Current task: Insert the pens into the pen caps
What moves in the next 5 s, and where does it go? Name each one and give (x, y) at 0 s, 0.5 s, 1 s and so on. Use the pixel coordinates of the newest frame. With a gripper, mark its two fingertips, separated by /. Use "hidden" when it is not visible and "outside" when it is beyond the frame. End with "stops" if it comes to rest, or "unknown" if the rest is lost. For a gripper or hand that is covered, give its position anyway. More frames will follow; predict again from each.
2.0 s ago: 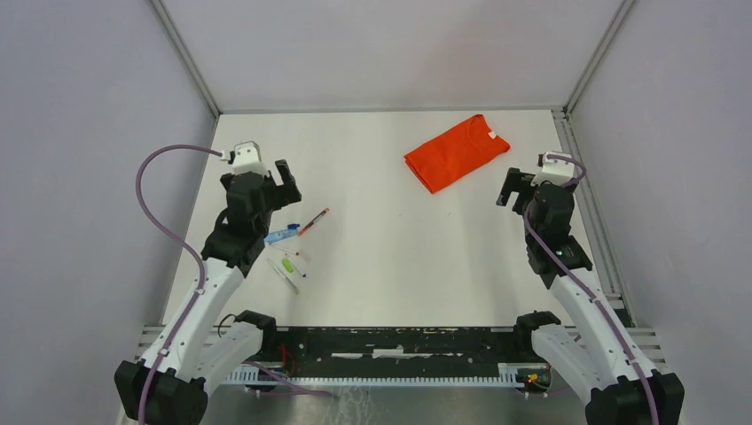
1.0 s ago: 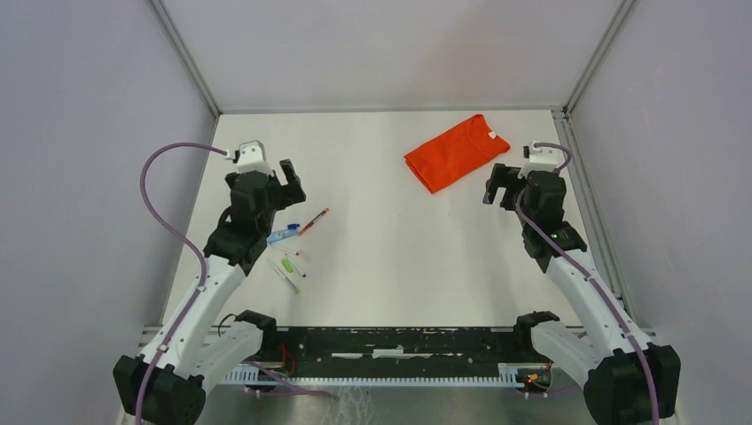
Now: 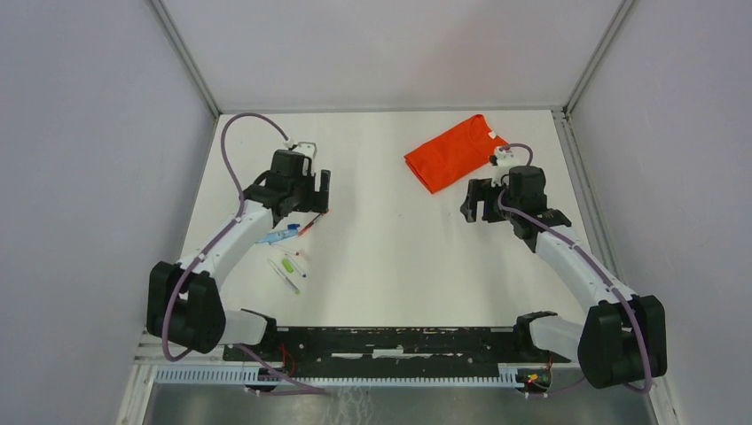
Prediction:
red pen: (314, 221) (314, 221) (314, 221) (314, 221) (314, 221) (314, 221) (314, 221) (314, 221) (314, 223) (318, 226) (329, 229)
robot's left gripper: (297, 200)/(326, 203) (303, 213)/(329, 217) (305, 201)/(330, 205) (301, 187)/(328, 190) (301, 187)/(328, 190) (307, 206)/(329, 209) (314, 212)/(332, 216) (315, 215)/(331, 219) (315, 221)/(328, 224) (321, 222)/(326, 224) (328, 219)/(332, 221)
robot's right gripper: (462, 208)/(490, 204) (460, 220)/(485, 217) (467, 205)/(492, 209) (449, 184)/(472, 191) (456, 186)/(480, 191) (450, 191)/(474, 193) (447, 216)/(470, 212) (448, 222)/(471, 218) stops

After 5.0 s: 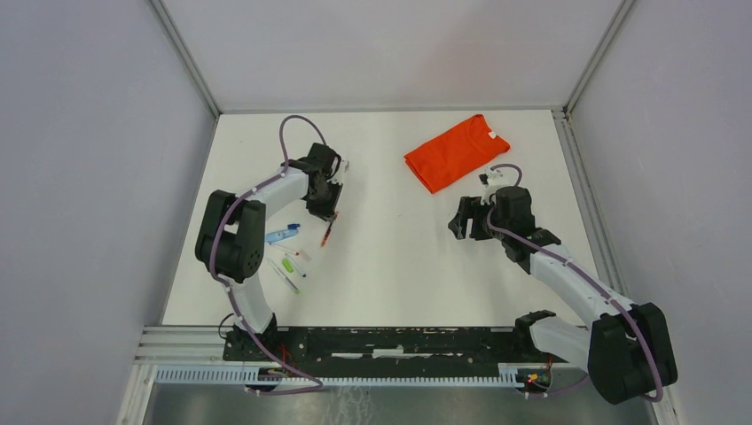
red pen: (329, 229) (335, 231) (337, 231) (336, 231) (358, 219) (386, 186) (397, 183) (399, 186) (402, 185) (416, 183) (417, 201)
robot's left gripper: (329, 220)/(332, 221) (330, 219)/(341, 222) (339, 226)/(347, 229) (341, 226)/(342, 227) (361, 214)/(362, 215) (392, 172)/(392, 172) (403, 182)/(403, 182) (402, 179)/(402, 180) (391, 173)/(400, 179) (355, 153)/(378, 166) (330, 145)/(360, 156)
robot's right gripper: (450, 224)/(473, 222) (449, 223)/(472, 221) (449, 223)/(472, 221) (449, 223)/(472, 221) (446, 223)/(468, 223) (413, 216)/(429, 212) (387, 197)/(400, 190) (386, 196)/(391, 194) (391, 192)/(392, 192) (414, 176)/(415, 175) (417, 188)/(418, 187)

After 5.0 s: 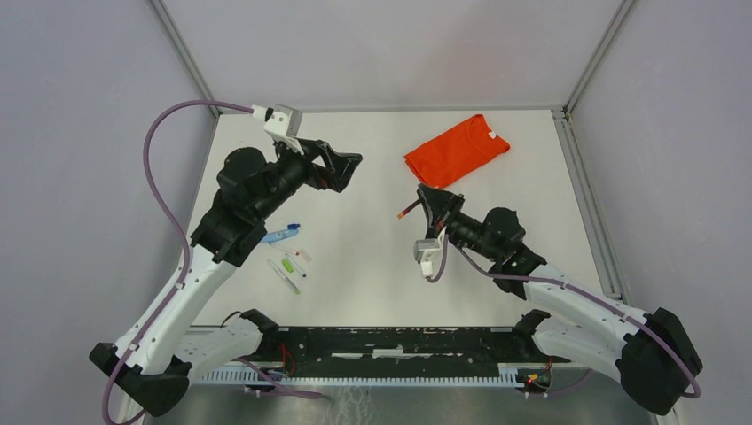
red pen: (417, 203) (412, 192) (402, 190) (396, 193) (394, 194) (383, 189) (356, 172) (333, 165) (314, 165) (298, 168) (274, 170)
robot's left gripper: (329, 144)/(360, 155) (356, 157)/(379, 177) (380, 175)/(394, 194) (392, 190)/(398, 200) (398, 198)/(399, 199) (396, 195)/(396, 195) (364, 174)/(364, 174) (337, 167)/(337, 167) (319, 164)/(319, 164) (302, 169)/(302, 169) (277, 168)/(277, 168)
robot's right gripper: (417, 189)/(417, 188) (411, 175)/(411, 174) (399, 172)/(399, 172) (392, 176)/(391, 176) (390, 177)/(390, 177) (396, 181)/(391, 178) (414, 225)/(415, 216) (413, 229)/(427, 211) (407, 235)/(425, 220) (370, 231)/(386, 219) (324, 242)/(336, 231)

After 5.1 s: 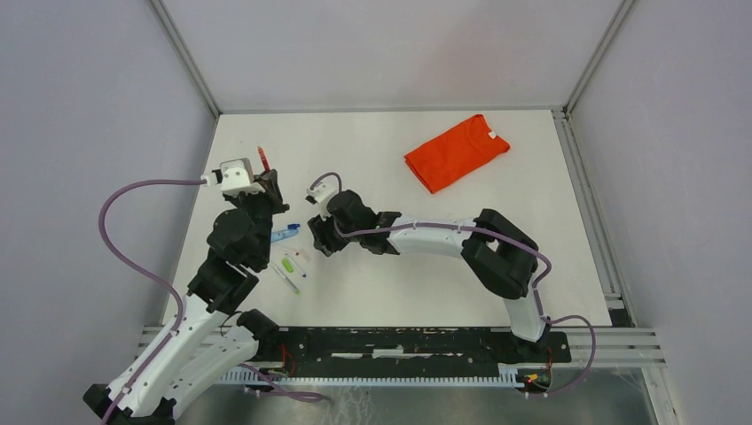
red pen: (268, 170) (260, 173) (260, 171) (262, 171) (268, 172) (277, 173) (286, 175) stops
clear pen cap: (304, 256) (304, 256) hidden (307, 261) (350, 256) (398, 254) (424, 263) hidden hidden (429, 262) (429, 262)
robot's left gripper: (272, 169)/(272, 169) (264, 172)/(264, 172) (265, 171)/(265, 171) (267, 171)/(267, 171) (270, 171)/(270, 171) (281, 173)/(281, 173) (290, 174)/(290, 174) stops
robot's right gripper: (316, 244)/(328, 233) (303, 247)/(314, 238) (301, 253)/(311, 244) (303, 252)/(309, 247) (330, 249)/(332, 247) (401, 245)/(403, 243) (420, 253)/(423, 251) stops

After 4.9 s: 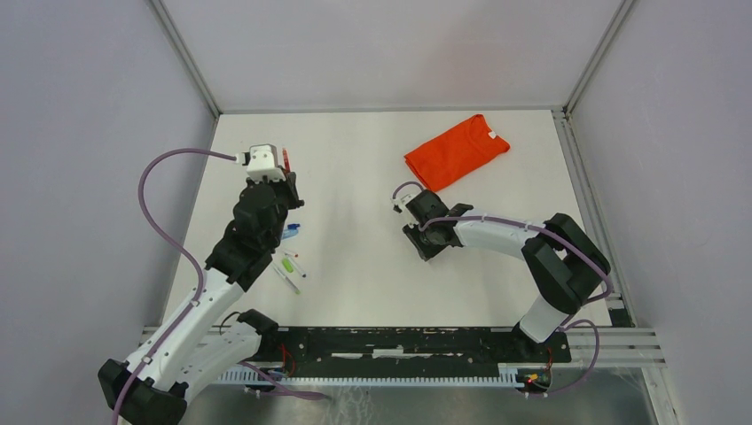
red pen: (289, 173) (289, 173) (292, 173) (309, 175) (338, 181) (357, 193) (368, 200) stops
clear pen cap: (429, 262) (429, 263) (428, 264) (408, 245) (397, 225) (393, 215) (386, 208) (373, 205) (363, 202) (362, 202) hidden
robot's left gripper: (291, 173)/(291, 173) (293, 173)/(293, 173) (295, 173)/(295, 173) (315, 170)/(315, 170) (345, 179)/(345, 179) (366, 194)/(366, 194) (376, 202)/(376, 202) stops
robot's right gripper: (422, 257)/(428, 252) (423, 259)/(429, 254) (426, 261)/(427, 260) (404, 239)/(405, 238) (398, 228)/(399, 226) (397, 221)/(398, 219) (389, 210)/(389, 208) (375, 202)/(376, 200) (366, 204)/(367, 201) (365, 203)/(367, 199) (358, 208)/(361, 201)

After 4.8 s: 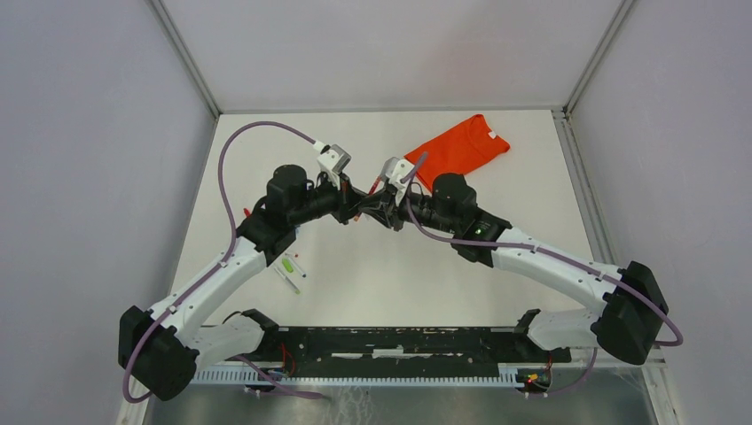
red pen: (369, 197) (365, 195) (351, 190) stops
clear pen cap: hidden hidden hidden hidden hidden (423, 229) (424, 232) (427, 239) (432, 242) (429, 243) (416, 240)
robot's left gripper: (375, 200)/(375, 200) (372, 198)/(372, 198) (355, 190)/(355, 190) (351, 188)/(351, 188) stops
robot's right gripper: (359, 206)/(362, 200) (359, 206)/(362, 201) (404, 206)/(419, 194) (421, 219)/(445, 211) (421, 213)/(445, 213) (425, 219)/(441, 218) (425, 224)/(429, 222) (425, 233)/(437, 228) (430, 238)/(438, 234) (429, 243)/(431, 241) (414, 240)/(416, 238)

